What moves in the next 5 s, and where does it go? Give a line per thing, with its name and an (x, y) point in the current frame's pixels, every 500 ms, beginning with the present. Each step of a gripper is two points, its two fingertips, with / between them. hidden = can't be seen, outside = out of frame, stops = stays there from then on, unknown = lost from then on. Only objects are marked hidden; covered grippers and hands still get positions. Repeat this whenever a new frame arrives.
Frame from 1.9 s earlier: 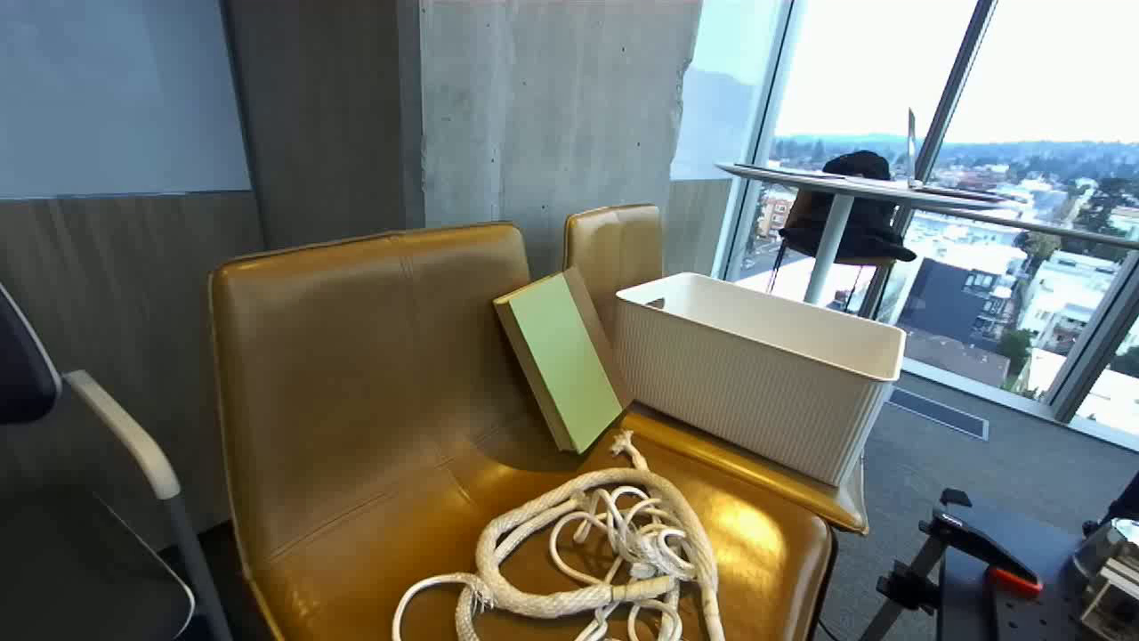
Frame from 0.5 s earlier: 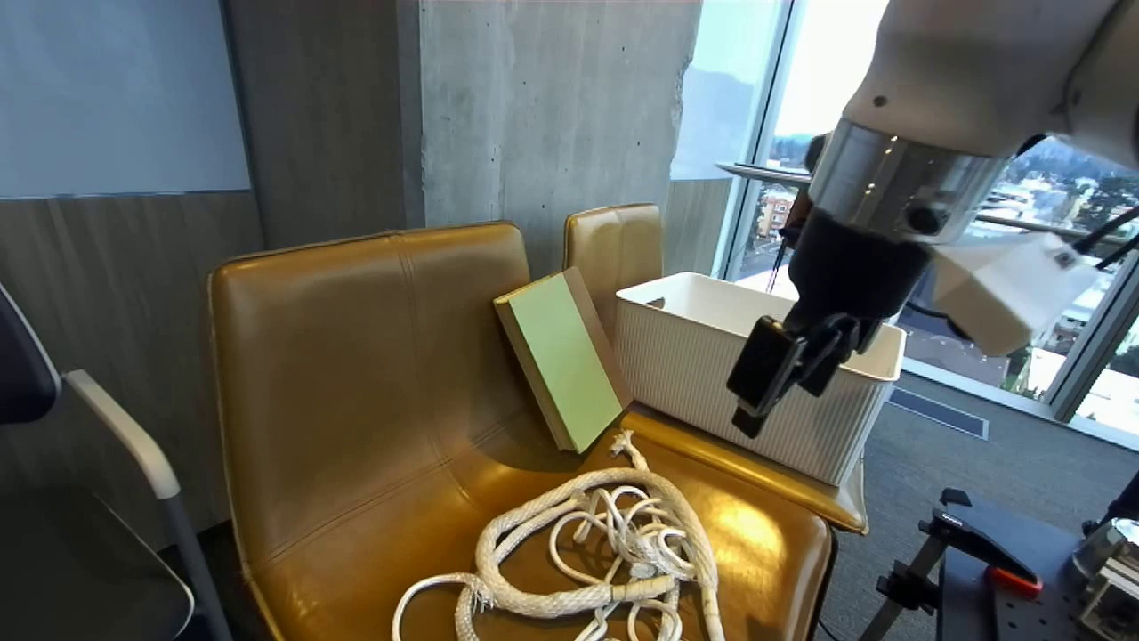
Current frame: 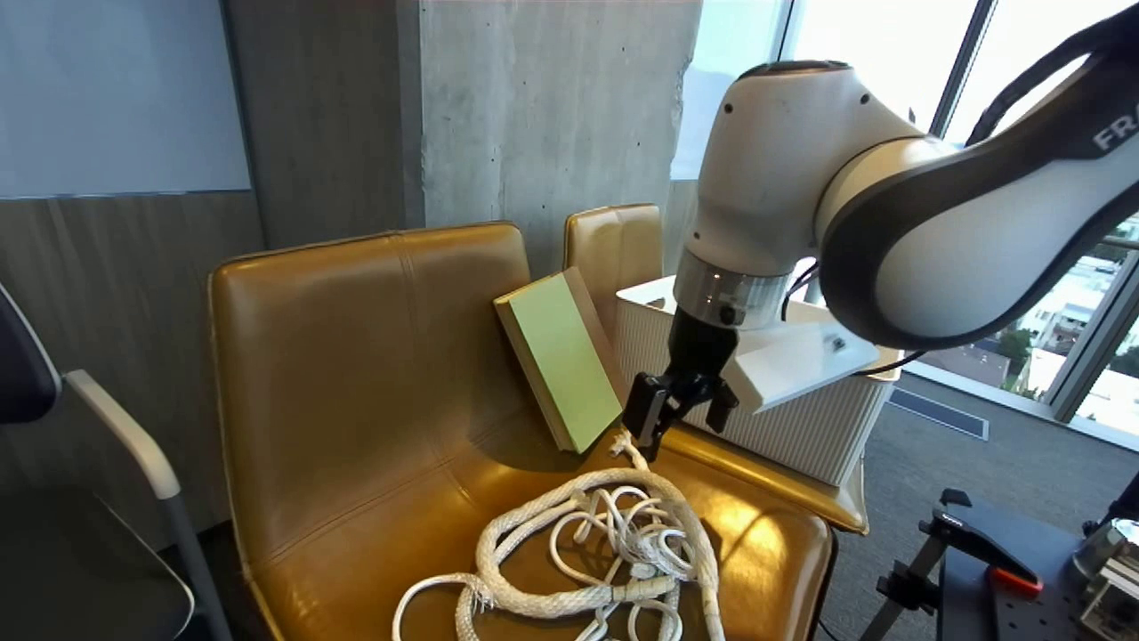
thick white braided rope: (596, 556) (596, 556) (596, 556) (598, 555) (595, 535) (587, 500) (603, 364) (640, 218) (693, 151) (773, 104) (819, 104)
long thin white cord: (594, 540) (594, 540) (594, 540) (608, 542) (601, 545) (567, 547) (571, 540) (588, 532) stops
short white cord: (438, 605) (438, 605) (438, 605) (438, 605) (432, 605) (422, 604) (457, 593) (496, 582) stops
thin white cord with frayed ends: (619, 566) (619, 566) (619, 566) (620, 565) (616, 546) (605, 510) (615, 392) (645, 266) (696, 209) (776, 147) (820, 126)
gripper: (712, 425)/(651, 452) (683, 466)/(621, 494) (697, 463)/(638, 487) (684, 489)/(654, 502) (655, 511)/(647, 515) (620, 440)/(611, 444) (625, 233)/(614, 236) outside outside outside outside

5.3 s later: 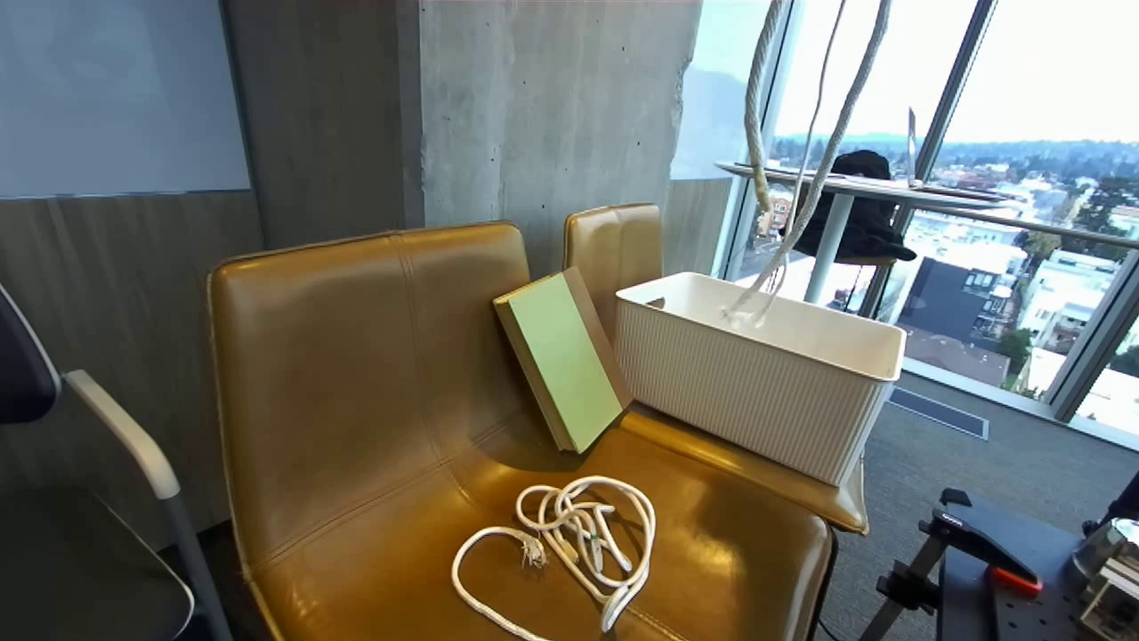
thick white braided rope: (812, 116) (812, 153) (828, 211) (829, 264) (812, 285) hidden hidden hidden hidden hidden hidden
thin white cord with frayed ends: (810, 137) (808, 172) (810, 234) (799, 280) (788, 292) hidden hidden hidden hidden hidden hidden
gripper: outside outside (852, 124)/(845, 125) (841, 197)/(835, 199) (837, 195)/(818, 199) (825, 181)/(781, 191) (790, 275)/(736, 301) (744, 417)/(689, 476) (690, 459)/(635, 516) (650, 479)/(596, 533) (623, 508)/(572, 562)

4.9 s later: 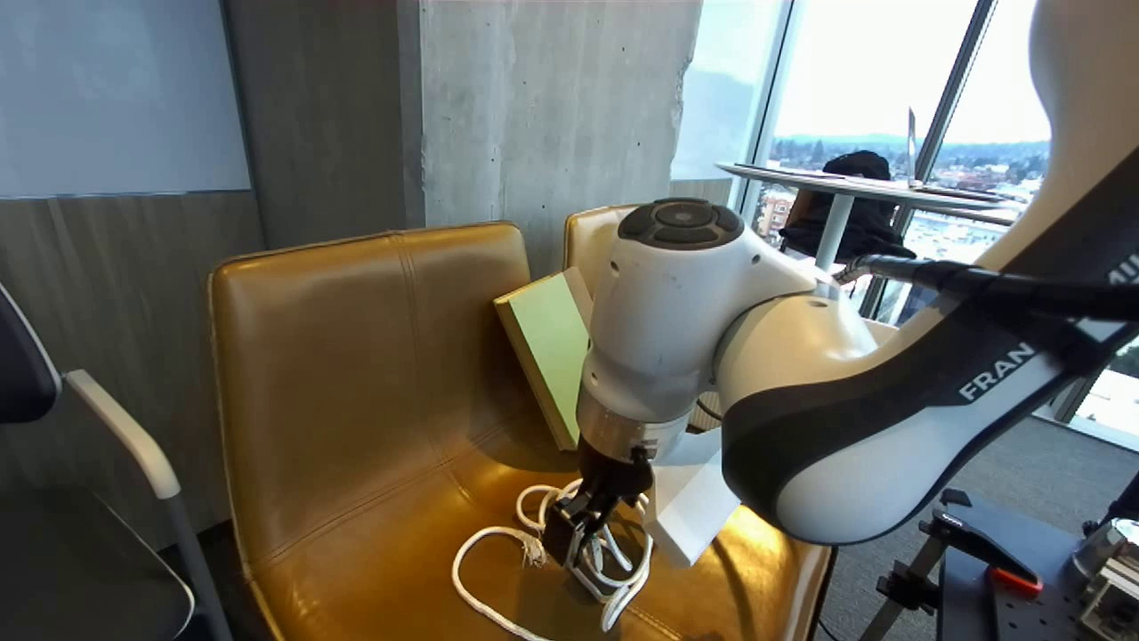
long thin white cord: (593, 538) (592, 549) (596, 561) (604, 470) (663, 282) (762, 120) (784, 167) (801, 205) hidden hidden hidden
gripper: (625, 500)/(573, 553) (599, 554)/(571, 584) (609, 576)/(603, 583) (617, 451)/(610, 457) (686, 183)/(679, 185) (816, 17)/(809, 17) (842, 82)/(836, 83) (817, 167)/(811, 168) (814, 189)/(787, 195) (758, 231)/(703, 248) (693, 381)/(630, 437)

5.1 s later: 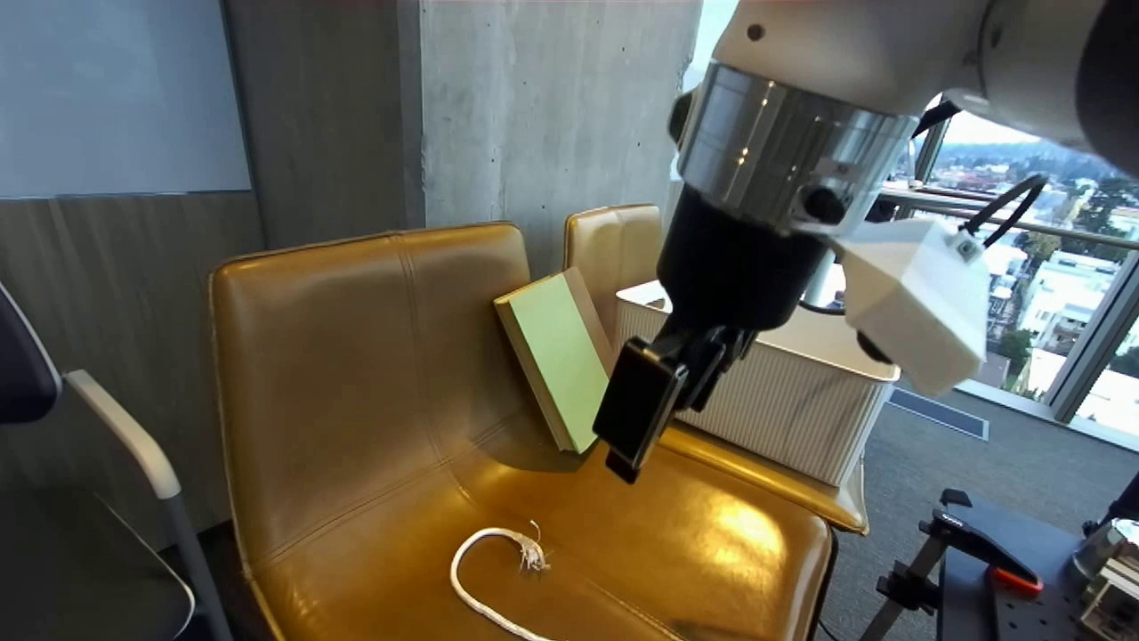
short white cord: (496, 582) (496, 582) (496, 582) (500, 580) (504, 578) (519, 554) (577, 426) (662, 255) (731, 184) (751, 305) hidden
gripper: (686, 402)/(623, 465) (646, 519)/(593, 614) (618, 595)/outside (608, 616)/outside (603, 632)/outside (594, 619)/(590, 628) (609, 385)/(604, 390) (707, 179)/(702, 180) (774, 91)/(769, 91) (797, 174)/(787, 176) (798, 258)/(768, 266)

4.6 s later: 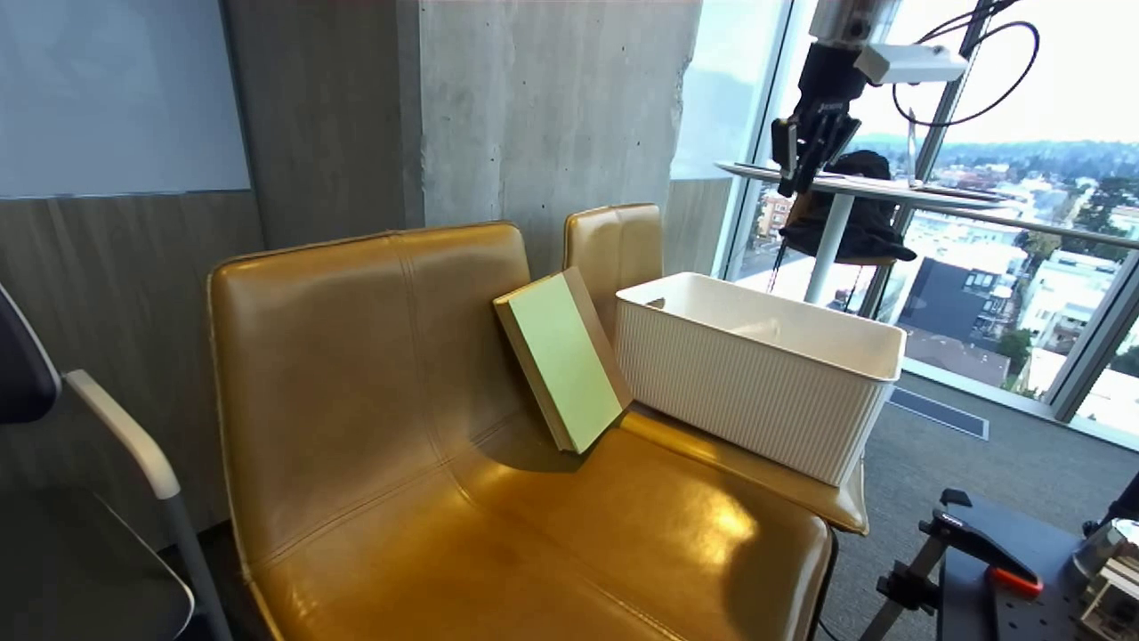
thick white braided rope: hidden hidden hidden hidden hidden hidden hidden hidden (734, 319) (751, 255) (765, 153)
long thin white cord: hidden hidden hidden hidden hidden hidden hidden hidden (720, 290) (738, 225) (749, 113)
short white cord: (755, 329) hidden hidden hidden hidden hidden hidden hidden (715, 296) (728, 229) (731, 116)
thin white cord with frayed ends: hidden hidden hidden hidden hidden hidden hidden hidden hidden (769, 313) (778, 264)
gripper: (800, 191)/(786, 194) (797, 269)/(763, 279) (794, 314)/(761, 329) (789, 359)/(759, 378) (768, 391)/(739, 411) (750, 395)/(733, 408) (749, 397)/(746, 399) (748, 375)/(748, 375) (740, 318)/(740, 318) (762, 253)/(762, 253) (790, 161)/(790, 161)

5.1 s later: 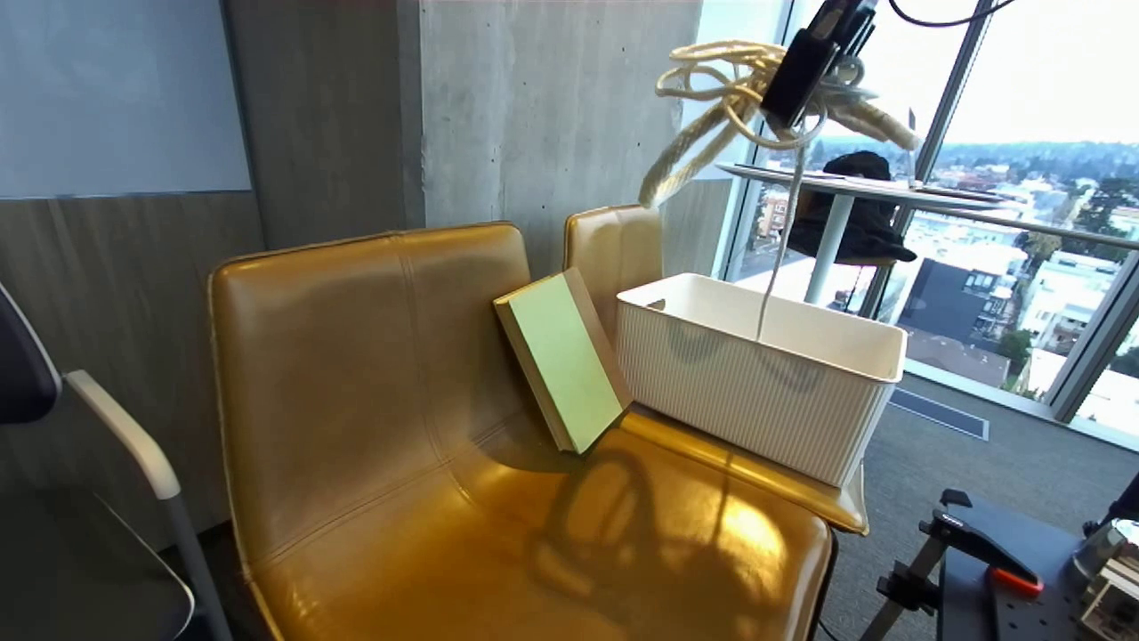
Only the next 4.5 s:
thick white braided rope: (769, 125) (646, 83) (575, 125) (431, 141) (410, 211) (607, 295) (645, 346) (641, 364) (650, 557) (650, 557)
long thin white cord: (751, 82) (618, 15) (543, 48) (366, 37) (345, 129) (578, 249) (618, 307) (611, 348) (584, 525) (584, 525)
short white cord: (731, 85) (588, 22) (507, 57) (320, 56) (305, 150) (559, 264) (597, 318) (592, 351) (569, 509) (569, 509)
thin white cord with frayed ends: (781, 251) (726, 226) (687, 246) (563, 357) (387, 490) (571, 495) (615, 523) (603, 550) (552, 591) (552, 591)
gripper: (778, 133)/(778, 133) (670, 81)/(670, 81) (595, 126)/(595, 126) (451, 119)/(451, 119) (463, 202)/(463, 202) (636, 287)/(636, 287) (663, 339)/(663, 339) (648, 335)/(637, 349) (669, 313)/(634, 352) (727, 282)/(688, 316)

